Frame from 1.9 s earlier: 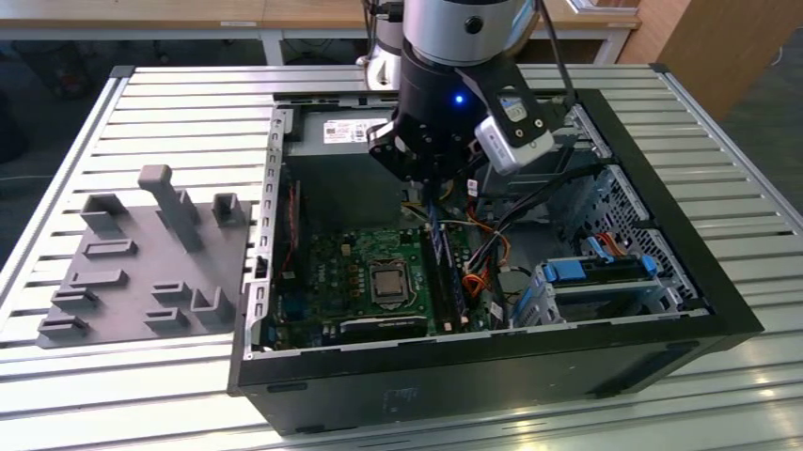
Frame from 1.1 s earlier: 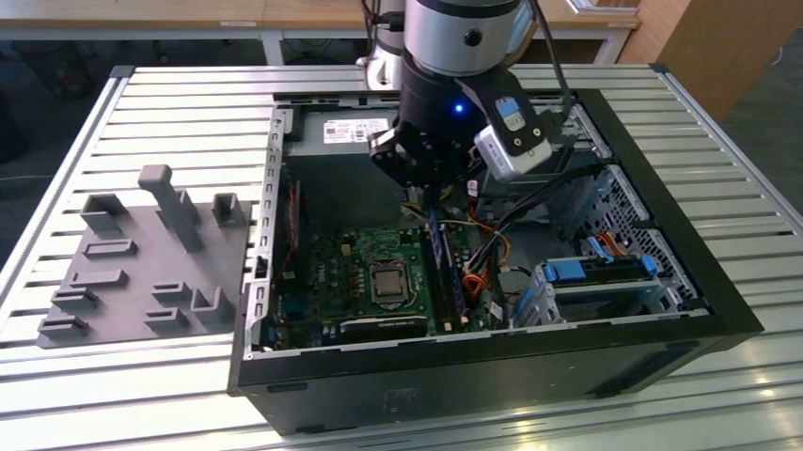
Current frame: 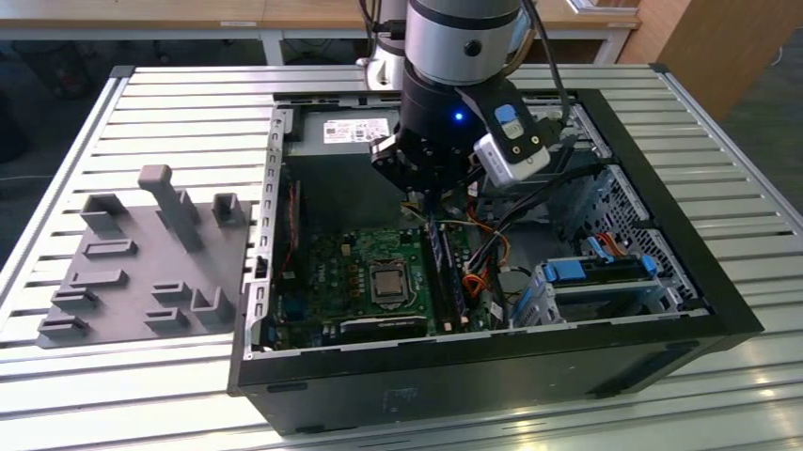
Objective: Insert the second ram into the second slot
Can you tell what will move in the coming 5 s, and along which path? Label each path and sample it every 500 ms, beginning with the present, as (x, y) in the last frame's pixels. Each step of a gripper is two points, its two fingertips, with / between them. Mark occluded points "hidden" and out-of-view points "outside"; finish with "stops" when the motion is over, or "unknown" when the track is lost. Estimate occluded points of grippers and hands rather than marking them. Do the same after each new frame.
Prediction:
gripper: (433, 209)/(429, 209) (433, 210)/(429, 210) (432, 211)/(429, 211) (432, 214)/(429, 214) (432, 217)/(428, 217) (431, 219)/(428, 219) (431, 220)/(428, 220) (431, 221)/(428, 221) (431, 222)/(427, 222) (430, 225)/(427, 225) (429, 232)/(426, 232)

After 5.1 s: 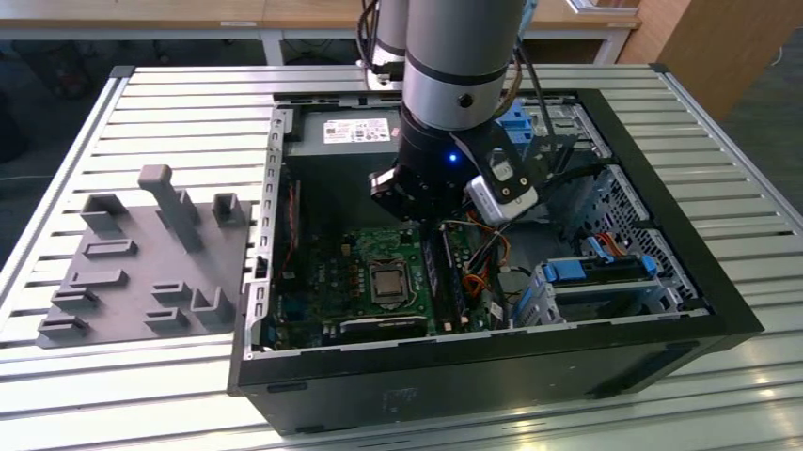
RAM stick: (434, 256) (438, 258) (441, 260) (442, 262) (444, 264) (444, 265) (444, 268) stops
gripper: (429, 234)/(425, 234) (430, 239)/(427, 240) (433, 241)/(430, 242) (432, 244)/(429, 244) (433, 246)/(430, 246) (435, 248)/(432, 248) (435, 252)/(432, 252) stops

